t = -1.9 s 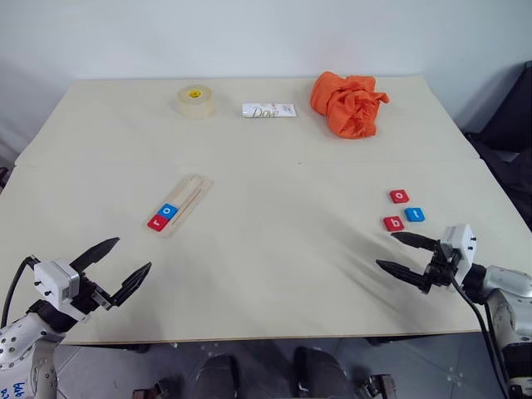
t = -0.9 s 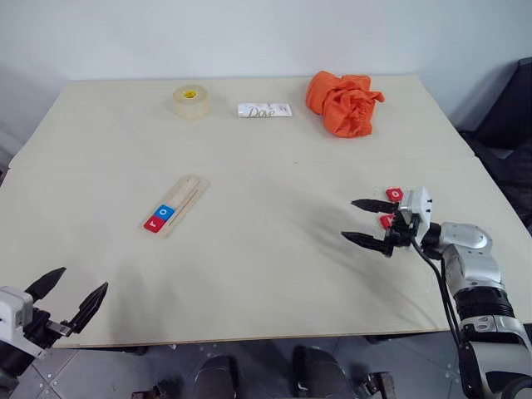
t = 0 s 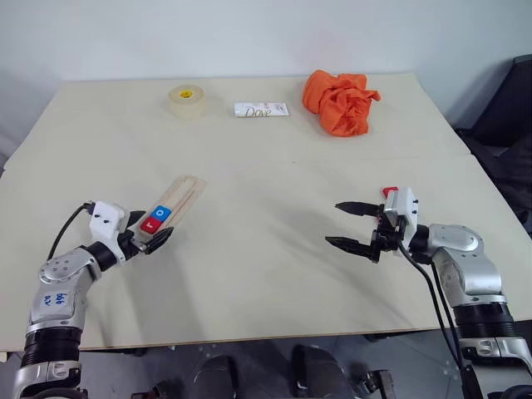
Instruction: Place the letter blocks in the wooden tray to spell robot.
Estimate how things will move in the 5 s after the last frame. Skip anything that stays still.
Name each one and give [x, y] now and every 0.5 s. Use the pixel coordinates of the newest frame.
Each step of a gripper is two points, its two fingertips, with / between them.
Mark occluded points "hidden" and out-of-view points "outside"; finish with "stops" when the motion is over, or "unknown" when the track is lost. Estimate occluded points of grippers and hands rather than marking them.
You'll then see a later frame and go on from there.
wooden tray: [171, 207] [180, 206] [217, 219] [278, 242] [302, 251] stops
left gripper: [146, 211]/[174, 227] [155, 212]/[179, 226] [190, 220]/[208, 241] [253, 229]/[256, 258] [277, 233]/[277, 265] [277, 226]/[278, 263] [228, 229]/[231, 268] [229, 229]/[231, 268] [230, 228]/[232, 268] [232, 229]/[234, 270] [234, 233]/[238, 273]
right gripper: [325, 238]/[334, 205] [327, 239]/[338, 207] [333, 239]/[345, 207] [356, 251]/[371, 218] [373, 257]/[393, 225] [376, 249]/[398, 218] [407, 249]/[439, 234] [407, 243]/[441, 231] [407, 238]/[443, 228] [399, 229]/[436, 222] [384, 223]/[418, 216]

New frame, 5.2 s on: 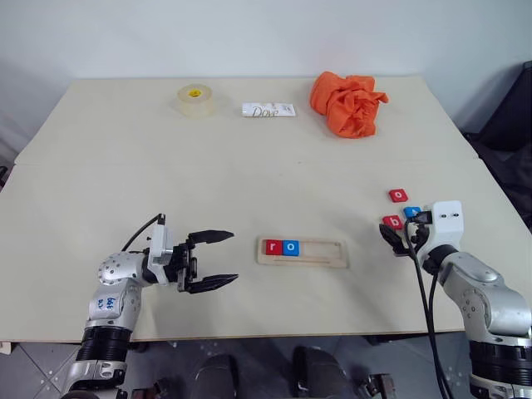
red letter b block: [392, 223] [391, 222] [384, 230] [380, 251] [373, 254] [372, 254] [372, 254] [369, 248] [345, 241] [314, 242] [308, 243]
left gripper: [234, 234]/[239, 275] [236, 233]/[241, 273] [231, 236]/[235, 277] [225, 237]/[226, 278] [219, 233]/[221, 275] [222, 232]/[225, 273] [221, 238]/[226, 279] [223, 235]/[230, 277] stops
right gripper: [379, 224]/[413, 215] [373, 219]/[404, 214] [373, 231]/[395, 229] [368, 250]/[393, 249] [358, 249]/[389, 244] [362, 265]/[379, 235] [367, 268]/[372, 234] [364, 258]/[365, 238] [341, 249]/[343, 232] [309, 250]/[311, 233] [303, 251]/[304, 234]

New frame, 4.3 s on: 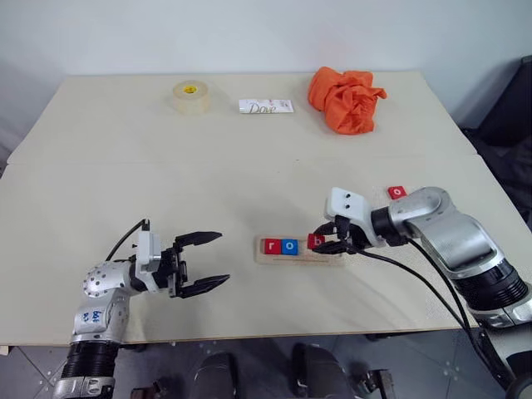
red letter b block: [316, 241] [310, 242] [304, 244] [301, 244] [303, 245] [305, 246] [304, 245] [303, 245] stops
red letter o block: [397, 193] [396, 192] [394, 192] [393, 191] [397, 193] [400, 194] [400, 194] [397, 193] [394, 192] [391, 192] [382, 195]
left gripper: [222, 234]/[230, 276] [221, 236]/[230, 277] [220, 237]/[230, 277] [219, 238]/[229, 278] [221, 233]/[230, 274] [215, 228]/[226, 267] [216, 222]/[224, 260] [218, 222]/[226, 261] [220, 228]/[229, 267] stops
right gripper: [312, 249]/[313, 233] [306, 251]/[307, 234] [300, 252]/[301, 235] [295, 258]/[296, 232] [301, 252]/[305, 217] [377, 234]/[403, 214] [399, 226]/[433, 215] [390, 200]/[426, 193] [375, 194]/[406, 185] [375, 192]/[399, 186] [370, 193]/[391, 190]

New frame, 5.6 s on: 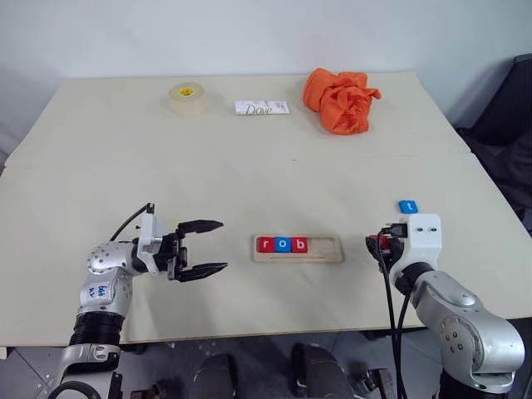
red letter o block: [379, 242] [372, 248] [372, 249] [371, 248] [365, 241] [333, 242] [322, 240] [317, 245] [313, 244] [313, 244] [319, 245]
left gripper: [224, 224]/[229, 263] [226, 227]/[230, 266] [226, 229]/[232, 268] [226, 235]/[234, 274] [224, 234]/[234, 274] [225, 232]/[234, 272] [222, 237]/[232, 278] [221, 237]/[231, 277] [221, 236]/[232, 276] [222, 233]/[233, 273] [224, 229]/[233, 268]
right gripper: [366, 239]/[388, 236] [354, 238]/[383, 228] [361, 248]/[379, 220] [369, 260]/[369, 228] [364, 250]/[364, 231] [330, 250]/[331, 232] [319, 248]/[320, 230] [315, 254]/[316, 235] [312, 253]/[312, 234] [309, 262]/[308, 229] [327, 243]/[336, 211]

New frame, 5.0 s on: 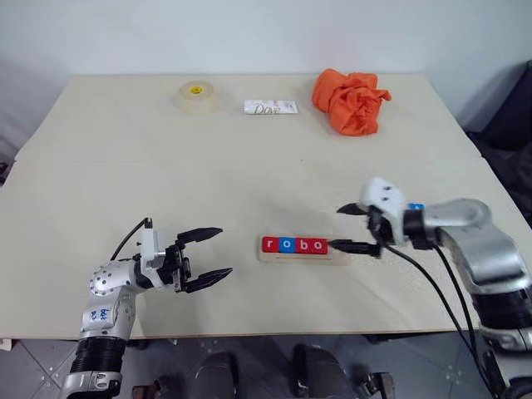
blue letter t block: [416, 210] [414, 209] [412, 209] [411, 209] [409, 209] [379, 237] [376, 246] [377, 247] [371, 243] [362, 236] [349, 233]
left gripper: [224, 229]/[233, 268] [221, 224]/[229, 262] [222, 223]/[229, 263] [220, 226]/[228, 267] [219, 228]/[227, 268] [222, 228]/[227, 269] [217, 233]/[222, 273] [213, 235]/[217, 275] [213, 238]/[218, 278] stops
right gripper: [327, 243]/[336, 211] [419, 252]/[455, 240] [415, 236]/[446, 228] [406, 221]/[432, 216] [399, 210]/[420, 207] [369, 237]/[391, 234] [358, 241]/[390, 239] [359, 248]/[383, 225] [360, 249]/[371, 220] [356, 244]/[361, 221] [347, 242]/[347, 224]

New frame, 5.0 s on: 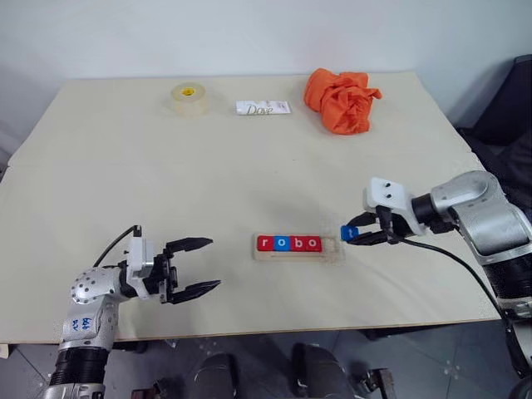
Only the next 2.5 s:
blue letter t block: [349, 233] [339, 238] [328, 243] stops
left gripper: [214, 240]/[221, 281] [214, 241]/[223, 282] [215, 243]/[224, 283] [217, 241]/[226, 281] [199, 228]/[213, 265] [176, 217]/[194, 252]
right gripper: [347, 242]/[347, 224] [337, 246]/[337, 228] [327, 250]/[326, 233] [328, 254]/[325, 224] [358, 255]/[358, 219] [396, 263]/[398, 226]

